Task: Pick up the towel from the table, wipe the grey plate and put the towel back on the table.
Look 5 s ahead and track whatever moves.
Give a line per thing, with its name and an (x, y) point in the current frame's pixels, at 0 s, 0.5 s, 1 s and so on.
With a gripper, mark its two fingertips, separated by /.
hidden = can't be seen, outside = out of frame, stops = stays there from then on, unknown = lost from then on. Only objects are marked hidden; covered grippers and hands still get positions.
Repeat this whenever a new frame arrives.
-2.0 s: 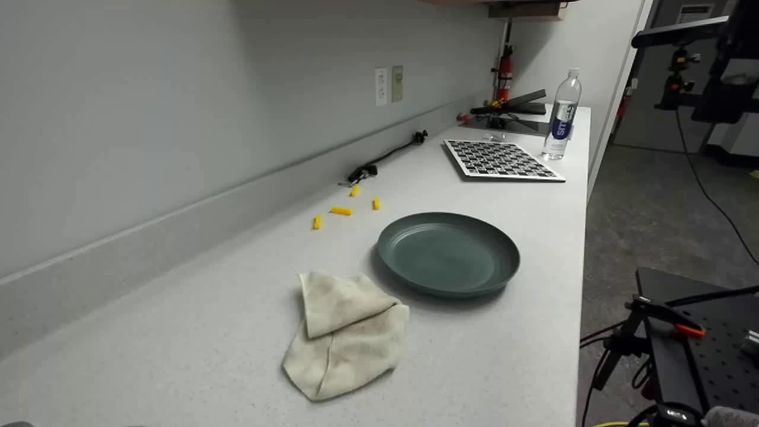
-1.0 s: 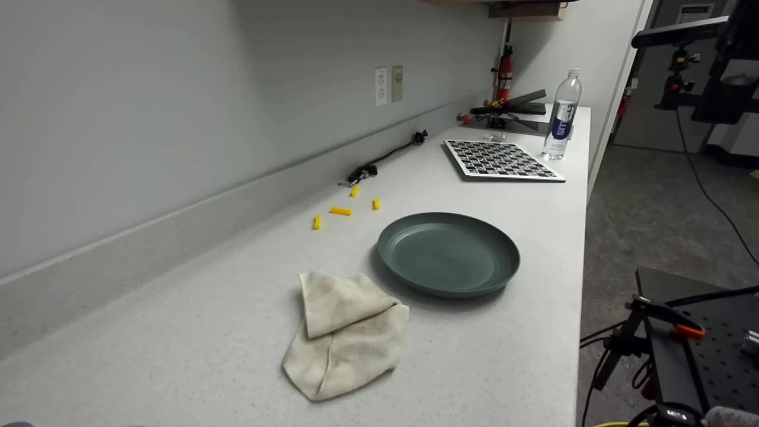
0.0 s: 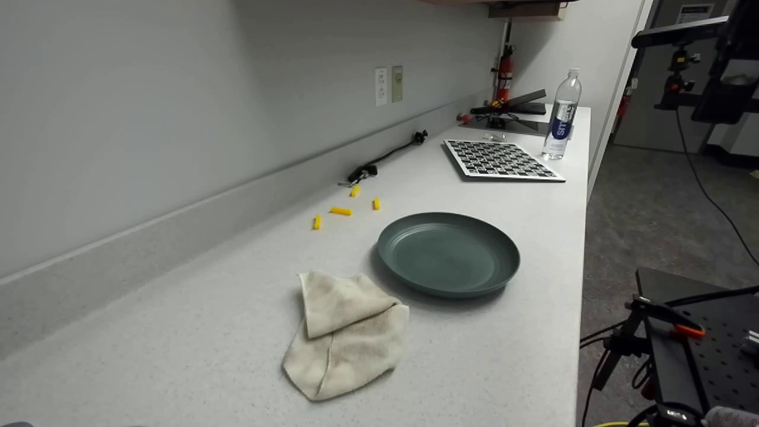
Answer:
gripper: (703, 119)/(711, 120) (697, 131)/(707, 136) (651, 171)/(675, 191) (569, 212)/(592, 250) (534, 223)/(558, 271) (530, 224)/(552, 271) (469, 223)/(475, 266) (407, 241)/(399, 283) (404, 241)/(396, 283) (397, 254)/(392, 297) (365, 276)/(362, 324)

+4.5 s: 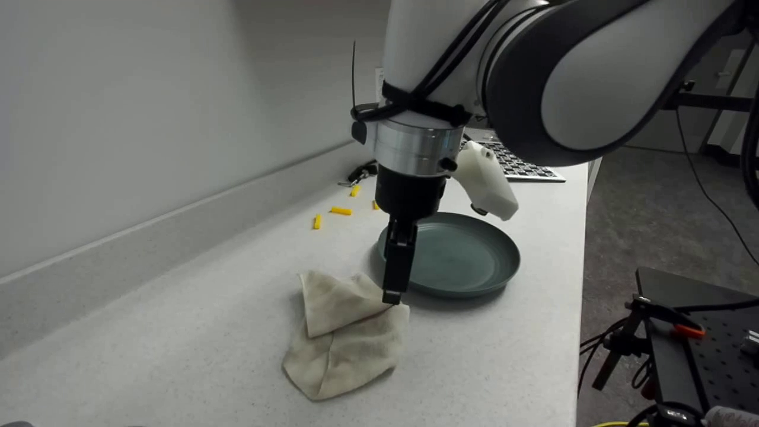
beige towel: (345, 333) (346, 332) (346, 331) (346, 328) (338, 309) (343, 252) (371, 219) (407, 211) (410, 212) (426, 215) (429, 234)
gripper: (396, 255)/(391, 299) (364, 278)/(360, 326) (358, 299)/(354, 350) (355, 307)/(352, 341) (344, 305)/(343, 314) (339, 239)/(337, 244) (376, 210)/(375, 214) (411, 203)/(409, 206) (412, 205)/(411, 208) (428, 210)/(426, 213) (431, 228)/(430, 231)

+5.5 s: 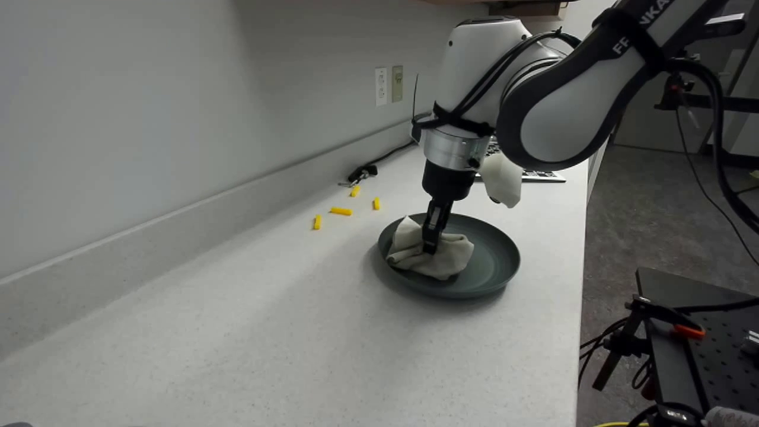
beige towel: (429, 251) (464, 261) (480, 241) (469, 221) (439, 230) (442, 249) (451, 269) (475, 250) (468, 234) (441, 240) (444, 256)
grey-green plate: (448, 254) (449, 254) (449, 254) (453, 249) (453, 249) (456, 255) (460, 262) (461, 262) (461, 257) stops
gripper: (431, 248)/(429, 252) (464, 260)/(463, 264) (480, 236)/(480, 240) (472, 214)/(472, 218) (440, 222)/(439, 226) (427, 268)/(425, 272) (447, 275)/(446, 279) (478, 247)/(477, 251) (471, 222)/(470, 226) (441, 235)/(439, 238) (441, 254)/(439, 258)

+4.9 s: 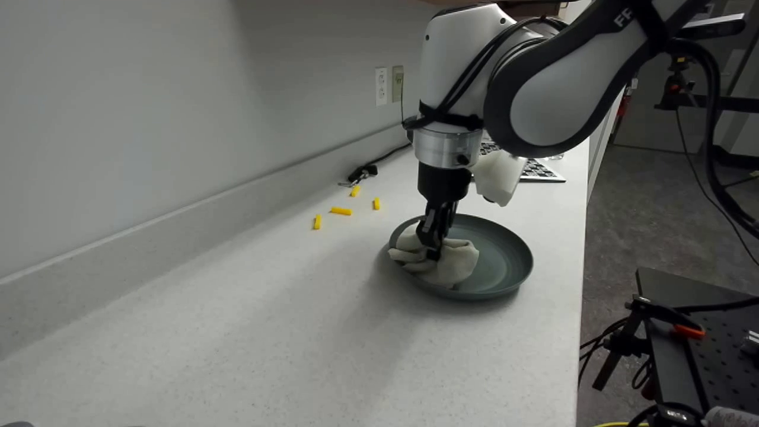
beige towel: (434, 257) (470, 249) (492, 218) (483, 231) (474, 244) (461, 252) (435, 240) (411, 240) (393, 282) (381, 311) (381, 311)
gripper: (436, 254)/(434, 257) (471, 243)/(469, 247) (493, 210)/(491, 214) (467, 210)/(465, 214) (449, 240)/(447, 243) (473, 244)/(471, 248) (466, 218)/(465, 222) (406, 228)/(404, 232) (391, 248)/(385, 266) (393, 240)/(385, 276) (422, 218)/(417, 250)

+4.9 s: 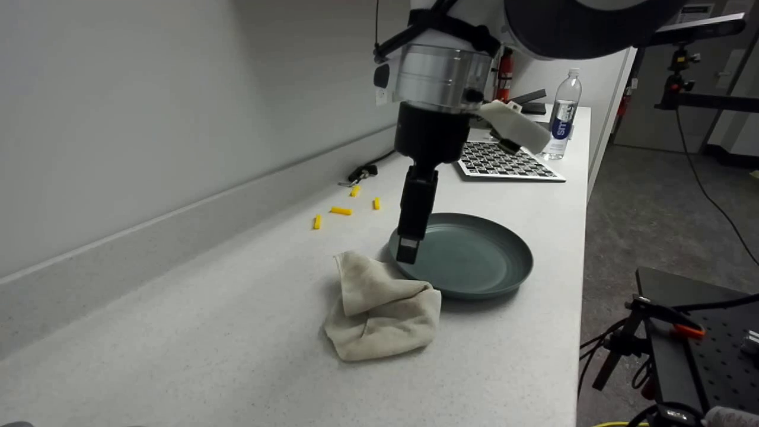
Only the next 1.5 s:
gripper: (412, 226)/(406, 259) (444, 192)/(442, 222) (458, 155)/(456, 183) (466, 144)/(466, 172)

